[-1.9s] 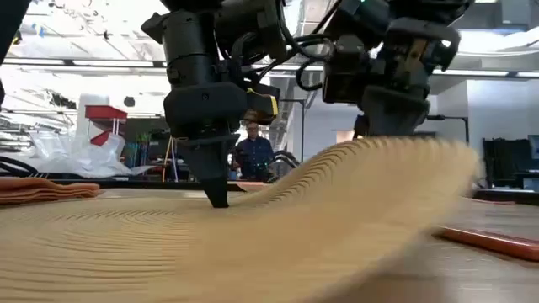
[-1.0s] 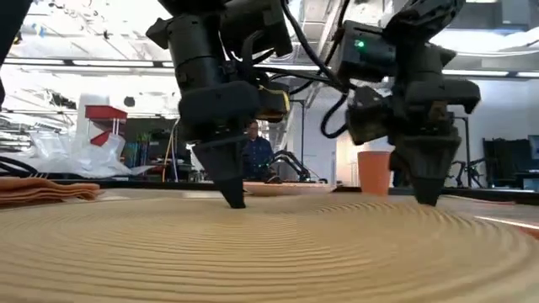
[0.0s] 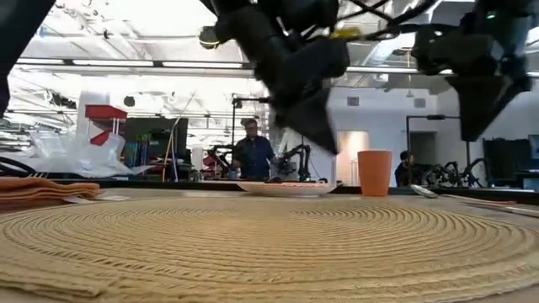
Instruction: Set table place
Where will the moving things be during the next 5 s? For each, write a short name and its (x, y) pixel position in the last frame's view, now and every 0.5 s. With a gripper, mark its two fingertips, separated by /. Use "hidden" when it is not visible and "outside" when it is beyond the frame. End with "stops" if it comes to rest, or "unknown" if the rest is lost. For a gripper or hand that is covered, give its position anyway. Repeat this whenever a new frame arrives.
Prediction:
knife with orange handle: (507, 210) (507, 210) (507, 210) (507, 210) (503, 211) (504, 212) (486, 213) (451, 213) stops
left gripper: (336, 154)/(331, 151) (361, 136)/(356, 132) (370, 173)/(365, 169) (372, 195)/(367, 192) (372, 196)/(367, 193) (369, 198)/(364, 195) (367, 199)/(362, 196) (362, 201)/(357, 198) (335, 213)/(331, 209) (336, 212)/(332, 208) (345, 209)/(341, 205)
right gripper: (469, 142)/(466, 139) (515, 185)/(511, 181) (526, 210)/(522, 205) (520, 211)/(519, 207) (501, 212)/(514, 208) (492, 213)/(510, 209) (470, 191)/(479, 187) (461, 163)/(467, 159) (537, 164)/(537, 161) (537, 206)/(537, 203) (521, 210)/(520, 206)

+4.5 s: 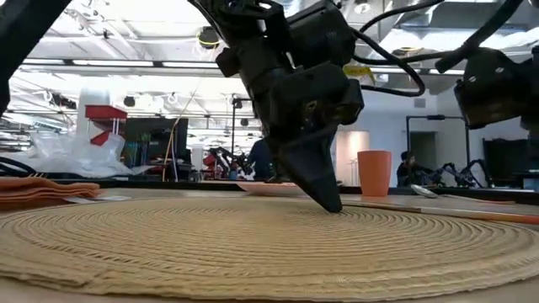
round woven placemat: (266, 247) (270, 244) (273, 242) (275, 241) (275, 241) (275, 240) (278, 237) (280, 235) (284, 232) (288, 231) (288, 231)
knife with orange handle: (451, 213) (454, 214) (458, 214) (453, 214) (445, 213) (441, 213) (437, 213) (434, 214) (431, 214) stops
left gripper: (336, 212)/(332, 208) (345, 209)/(341, 205) (354, 206)/(349, 202) (356, 205)/(351, 202) (355, 206)/(349, 202) (354, 206)/(349, 202) (351, 207)/(346, 203) (349, 208)/(344, 204) (347, 207)/(343, 204) (348, 206)/(343, 202) (352, 204)/(347, 200)
right gripper: (537, 206)/(537, 203) (521, 210)/(520, 206) (504, 214)/(501, 209) (476, 201)/(473, 196) (448, 195)/(446, 191) (434, 209)/(432, 204) (426, 206)/(424, 202) (419, 204)/(416, 200) (420, 205)/(417, 201) (427, 209)/(424, 205) (408, 205)/(406, 202)

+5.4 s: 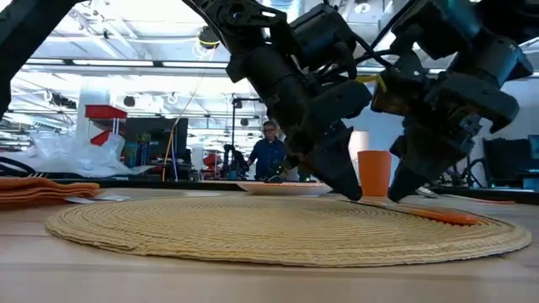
round woven placemat: (288, 231) (283, 231) (276, 236) (282, 224) (286, 223) (288, 223) (294, 223) (310, 223) (312, 225) (310, 224) (287, 222)
knife with orange handle: (419, 213) (414, 212) (419, 214) (411, 211) (409, 211) (409, 210) (411, 210) (422, 210) (430, 212) (423, 210) (405, 210)
left gripper: (357, 200)/(352, 197) (341, 207)/(337, 204) (340, 210)/(336, 206) (334, 204)/(329, 201) (291, 186)/(286, 184) (264, 195)/(260, 192) (249, 208)/(246, 205) (259, 208)/(256, 205) (260, 209)/(256, 205) (261, 209)/(258, 205) (242, 208)/(241, 205)
right gripper: (394, 201)/(392, 198) (410, 205)/(408, 201) (404, 204)/(402, 200) (410, 209)/(407, 205) (412, 209)/(410, 205) (411, 208)/(409, 205) (411, 207)/(408, 204) (418, 206)/(415, 202) (424, 203)/(421, 199) (412, 176)/(409, 173) (398, 162)/(395, 160)

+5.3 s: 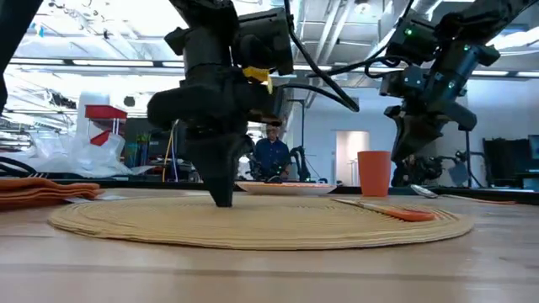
round woven placemat: (262, 221) (236, 221) (231, 220) stops
knife with orange handle: (389, 210) (369, 212) (364, 212) stops
spoon with orange handle: (458, 196) (458, 196) (458, 196) (458, 196) (458, 196) (462, 192) (471, 182) (472, 160) (425, 160) (377, 174) (402, 177)
left gripper: (223, 207)/(226, 205) (207, 206)/(211, 204) (230, 144)/(229, 141) (246, 96)/(243, 93) (238, 103)/(235, 101) (233, 107)/(230, 105) (234, 107)/(231, 105) (230, 108)/(227, 106) (226, 110)/(224, 108) (221, 114)/(219, 112) (221, 115)/(219, 113)
right gripper: (396, 162)/(393, 160) (396, 162)/(393, 160) (408, 174)/(417, 169) (420, 184)/(438, 177) (429, 188)/(449, 185) (439, 189)/(457, 188) (450, 184)/(460, 183) (449, 162)/(454, 162) (396, 162)/(403, 162) (349, 174)/(356, 174) (373, 179)/(380, 179)

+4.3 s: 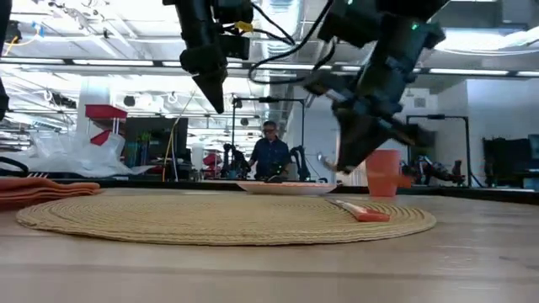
spoon with orange handle: (367, 173) (392, 176) (416, 178) (417, 185) (402, 195) (387, 205) (381, 204) (375, 203) (371, 203) stops
left gripper: (221, 114)/(219, 112) (221, 114)/(219, 113) (221, 115)/(219, 113) (222, 115)/(220, 113) (223, 115)/(220, 113) (224, 114)/(221, 113) (226, 114)/(223, 112) (227, 114)/(225, 112) (229, 116)/(227, 114) (233, 124)/(230, 122) (228, 124)/(227, 121)
right gripper: (340, 173)/(347, 173) (363, 177)/(370, 177) (387, 182)/(394, 182) (388, 189)/(396, 190) (376, 198)/(384, 198) (364, 206)/(372, 207) (361, 195)/(371, 196) (359, 183)/(370, 185) (361, 164)/(373, 166) (368, 125)/(376, 125) (327, 132)/(335, 135)

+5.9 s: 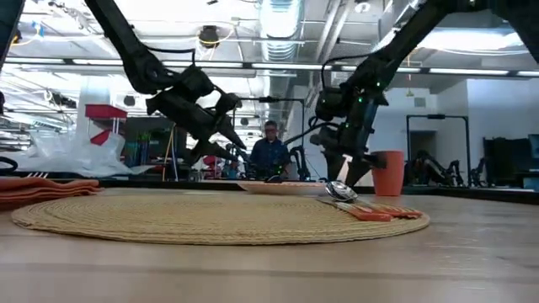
white and orange plate: (286, 189) (286, 189) (282, 188) (278, 187) (278, 179) (278, 176) (255, 156) (224, 130) (208, 139) (221, 146) (237, 151)
left gripper: (237, 160)/(246, 149) (227, 171)/(238, 160) (234, 185)/(252, 166) (236, 186)/(249, 178) (242, 175)/(247, 166) (243, 167)/(248, 157) (218, 145)/(222, 134) (180, 120)/(183, 106) (152, 132)/(157, 109) (159, 138)/(163, 117) (172, 141)/(175, 125)
right gripper: (328, 185)/(347, 189) (327, 188)/(344, 190) (322, 186)/(339, 190) (322, 187)/(329, 189) (324, 185)/(329, 187) (302, 168)/(306, 170) (318, 143)/(322, 145) (364, 124)/(367, 126) (377, 128)/(381, 130) (381, 129)/(385, 131) (382, 130)/(387, 131)

